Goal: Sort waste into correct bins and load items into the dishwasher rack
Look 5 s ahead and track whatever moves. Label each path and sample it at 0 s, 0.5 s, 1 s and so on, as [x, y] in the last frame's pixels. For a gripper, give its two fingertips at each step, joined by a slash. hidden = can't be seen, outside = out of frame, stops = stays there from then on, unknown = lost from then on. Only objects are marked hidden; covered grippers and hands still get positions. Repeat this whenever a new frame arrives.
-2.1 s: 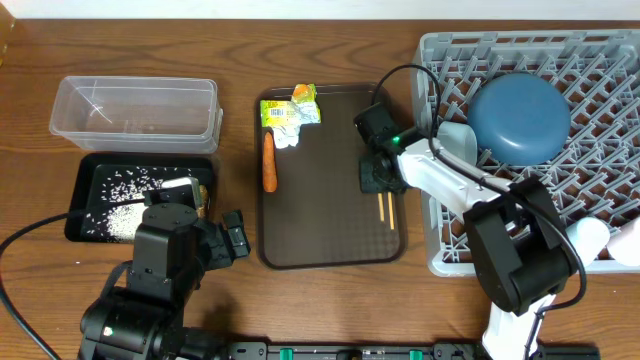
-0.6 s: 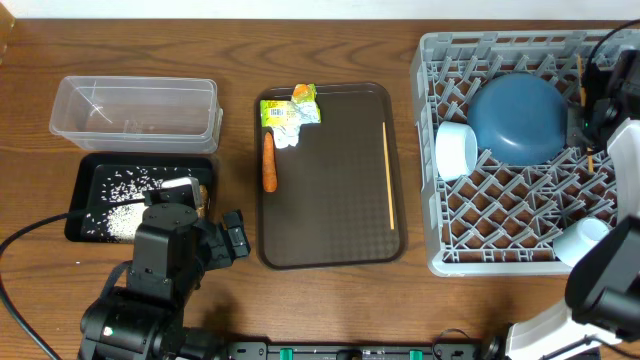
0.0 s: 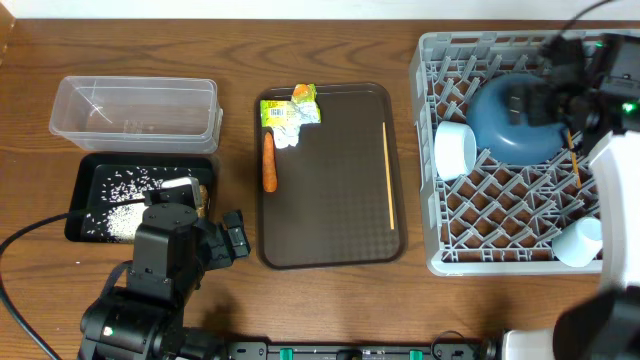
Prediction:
wooden chopstick: [388, 176] [388, 176] [388, 176] [384, 176] [401, 117] [579, 85] [571, 117] [557, 131] [557, 131] [557, 131] hidden
robot's left gripper: [185, 222]/[240, 213] [185, 222]/[240, 213] [185, 222]/[240, 213] [185, 222]/[240, 213] [185, 222]/[240, 213] [185, 222]/[240, 213] [185, 222]/[240, 213] [185, 222]/[240, 213] [185, 222]/[240, 213] [195, 197]/[249, 189] [225, 186]/[274, 178]
robot's right gripper: [489, 91]/[541, 79] [359, 142]/[401, 136] [370, 170]/[387, 170] [383, 180]/[385, 180] [407, 122]/[407, 122] [583, 90]/[583, 90] [564, 123]/[596, 118] [553, 91]/[618, 88] [565, 127]/outside [564, 132]/outside [552, 153]/[632, 148]

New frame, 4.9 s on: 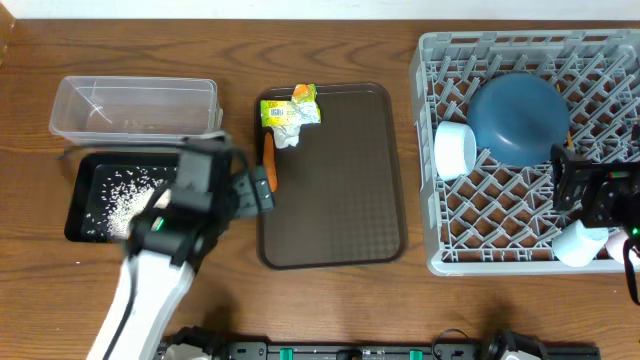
orange carrot: [269, 163] hidden [269, 163] [272, 163] hidden hidden hidden [167, 197] stops
robot's left gripper: [216, 188]/[267, 179] [244, 176]/[291, 173] [261, 164]/[295, 165] [267, 170]/[288, 171] [269, 169]/[283, 169] [185, 200]/[197, 191] [166, 202]/[174, 190] [163, 186]/[197, 162] [250, 103]/[286, 108] [270, 112]/[302, 119] [269, 110]/[289, 114]
robot's right gripper: [555, 148]/[636, 143] [544, 167]/[621, 163] stops

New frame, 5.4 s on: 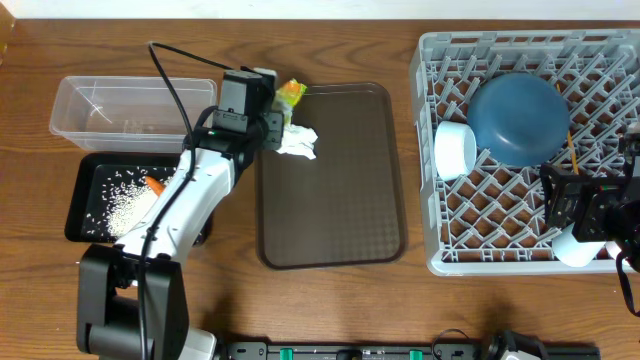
yellow-green snack wrapper: [279, 102] [214, 99] [171, 107] [160, 117] [160, 125] [160, 126] [160, 126] [160, 126] hidden [160, 126] [160, 126]
crumpled white napkin: [294, 137] [294, 137] [294, 137] hidden hidden hidden hidden hidden [185, 119] stops
robot's left gripper: [262, 114]/[263, 115] [169, 109]/[192, 107] [158, 104]/[195, 102] [200, 96]/[236, 97] [279, 127]/[309, 136] [299, 145]/[301, 145] [226, 96]/[227, 96] [175, 108]/[210, 107] [168, 159]/[221, 158] [157, 192]/[217, 192] [157, 192]/[217, 192]

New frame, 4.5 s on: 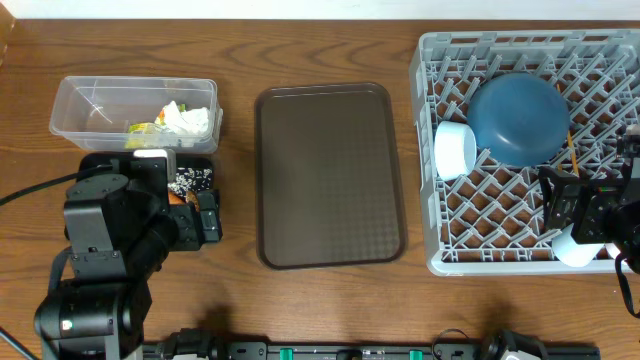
robot's left gripper: [157, 192]/[217, 192] [157, 192]/[217, 192] [157, 192]/[217, 192] [157, 191]/[217, 192] [157, 192]/[217, 192] [157, 191]/[217, 192] [157, 191]/[217, 192] [156, 193]/[216, 193] [154, 181]/[220, 189] [178, 198]/[236, 207] [192, 199]/[245, 206]
robot's right gripper: [543, 170]/[619, 166] [543, 170]/[619, 166] [519, 183]/[604, 159] [467, 216]/[530, 193] [440, 222]/[493, 199] stops

